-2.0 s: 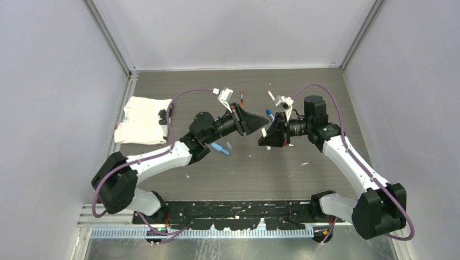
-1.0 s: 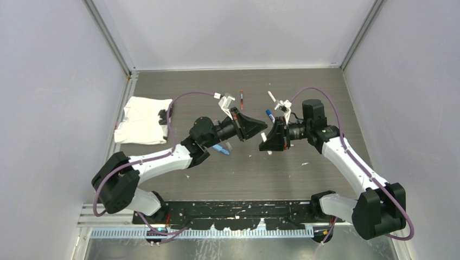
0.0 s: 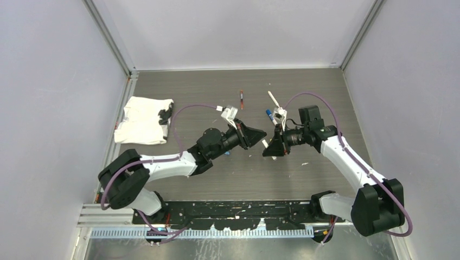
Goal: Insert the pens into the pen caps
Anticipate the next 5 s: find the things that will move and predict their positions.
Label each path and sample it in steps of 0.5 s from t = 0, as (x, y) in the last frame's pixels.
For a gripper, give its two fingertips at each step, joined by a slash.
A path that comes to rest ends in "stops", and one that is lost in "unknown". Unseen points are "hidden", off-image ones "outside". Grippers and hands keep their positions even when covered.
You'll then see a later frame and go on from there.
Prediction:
white pen with translucent cap: (268, 149) (270, 152) (271, 157) (270, 157) (268, 147) (266, 138) (262, 132) (263, 134) (262, 135) (258, 140) (252, 151)
robot's left gripper: (265, 135)/(267, 136) (270, 138)/(271, 139) (271, 147)/(271, 148) (269, 145)/(270, 146) (262, 145)/(267, 151) (245, 160)/(251, 169) (264, 145)/(271, 155) (268, 141)/(271, 145) (271, 139)/(272, 141) (263, 142)/(265, 144) (255, 152)/(256, 155)
robot's right gripper: (263, 152)/(263, 150) (263, 155)/(263, 153) (262, 156)/(263, 155) (261, 156)/(261, 154) (259, 147)/(259, 145) (258, 138)/(258, 135) (255, 130)/(255, 128) (256, 133)/(256, 130) (256, 134)/(256, 131) (260, 145)/(259, 132) (266, 159)/(265, 143)

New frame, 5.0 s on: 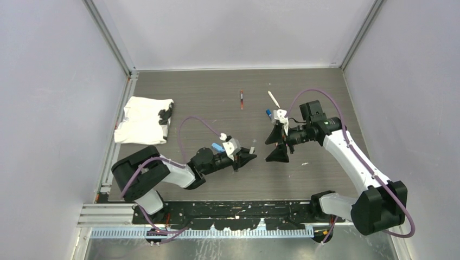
white pen with translucent cap: (252, 150) (252, 159) (254, 158) (253, 159) (253, 161) (254, 163) stops
robot's left gripper: (255, 151)/(257, 154) (254, 160)/(255, 162) (256, 160)/(257, 163) (256, 160)/(257, 163) (256, 160)/(258, 164) (255, 160)/(258, 168) (257, 161)/(260, 168) (260, 165)/(260, 168) stops
robot's right gripper: (266, 159)/(265, 143) (261, 164)/(259, 149) (254, 160)/(254, 149) (254, 160)/(254, 156) (255, 159)/(254, 156) (255, 164)/(254, 161) (256, 165)/(256, 161) (256, 165)/(256, 162) (259, 172)/(256, 160) (258, 164)/(257, 154) (257, 162)/(256, 156)

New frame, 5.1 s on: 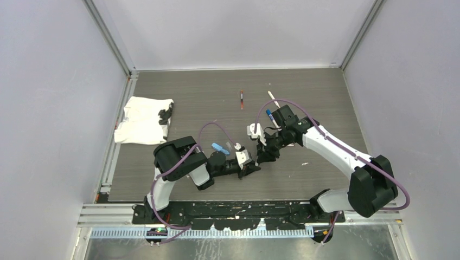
robot's right gripper: (257, 162)/(257, 157) (257, 161)/(256, 158) (256, 162)/(255, 159) (256, 163)/(255, 161) (264, 173)/(264, 172) (273, 180)/(272, 172) (264, 171)/(261, 152) (253, 162)/(252, 152) (252, 159)/(252, 157) (254, 160)/(253, 157) (250, 158)/(249, 156)

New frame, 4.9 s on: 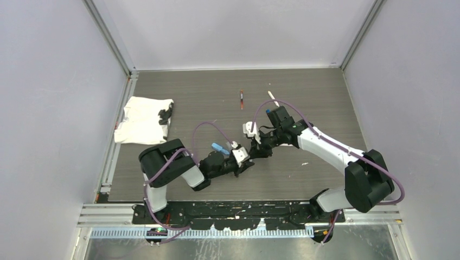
white pen with translucent cap: (251, 160) (250, 160) (247, 154) (249, 150) (248, 147) (247, 145) (247, 146) (248, 145) (249, 143) (248, 143) (245, 146)
robot's left gripper: (253, 159)/(254, 161) (254, 163)/(254, 165) (250, 156)/(251, 158) (253, 152)/(254, 154) (255, 150)/(256, 152) (255, 148)/(256, 149) (255, 149)/(256, 151) (255, 148)/(258, 152) (255, 147)/(259, 152) (256, 144)/(258, 147) (258, 143)/(259, 144)
robot's right gripper: (250, 158)/(250, 155) (249, 160)/(248, 157) (245, 155)/(245, 151) (256, 164)/(253, 147) (248, 154)/(248, 140) (245, 144)/(244, 139) (244, 147)/(243, 144) (244, 145)/(244, 143) (246, 140)/(245, 139) stops

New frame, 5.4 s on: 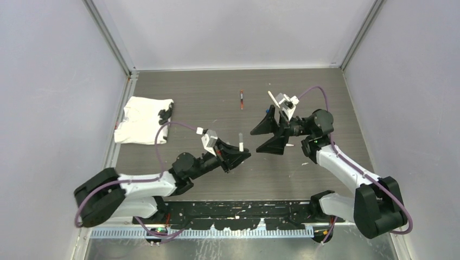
white pen with translucent cap: (242, 148) (244, 150) (246, 153) (248, 154) (248, 153) (247, 151) (243, 147) (238, 147) (232, 147) (231, 144) (231, 140)
robot's left gripper: (249, 150)/(250, 153) (243, 159)/(244, 162) (249, 157)/(250, 159) (253, 158)/(254, 159) (253, 157)/(254, 159) (253, 157)/(253, 159) (245, 147)/(247, 149) (244, 149)/(245, 150) (236, 150)/(237, 152) (234, 140)/(236, 142) (235, 140)/(236, 141)
robot's right gripper: (256, 148)/(251, 132) (250, 132)/(250, 118) (246, 147)/(245, 136) (244, 145)/(243, 138) (244, 143)/(243, 140) (242, 143)/(241, 141) (235, 136)/(236, 135) (231, 137)/(231, 135) (225, 141)/(225, 139) (224, 133)/(224, 131) (221, 131)/(221, 129)

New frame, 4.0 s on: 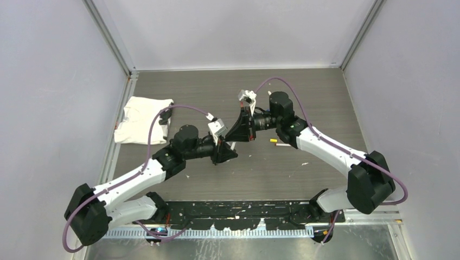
white pen with translucent cap: (232, 147) (231, 144) (231, 140) (226, 138) (226, 136) (228, 136) (231, 135) (232, 133) (231, 129) (230, 128) (234, 131)
robot's left gripper: (236, 150)/(237, 152) (234, 140)/(236, 142) (235, 140)/(236, 141) (233, 141)/(234, 142) (233, 134)/(234, 136) (234, 131)/(236, 133) (236, 133)/(237, 135) (238, 128)/(240, 130) (238, 130)/(239, 132) (236, 128)/(238, 130) (241, 133)/(243, 134)
robot's right gripper: (225, 141)/(225, 139) (224, 133)/(224, 131) (221, 131)/(221, 129) (218, 130)/(218, 128) (217, 128)/(218, 126) (221, 127)/(222, 125) (218, 130)/(219, 128) (227, 130)/(227, 124) (235, 138)/(232, 128) (245, 132)/(242, 123) (236, 126)/(236, 115)

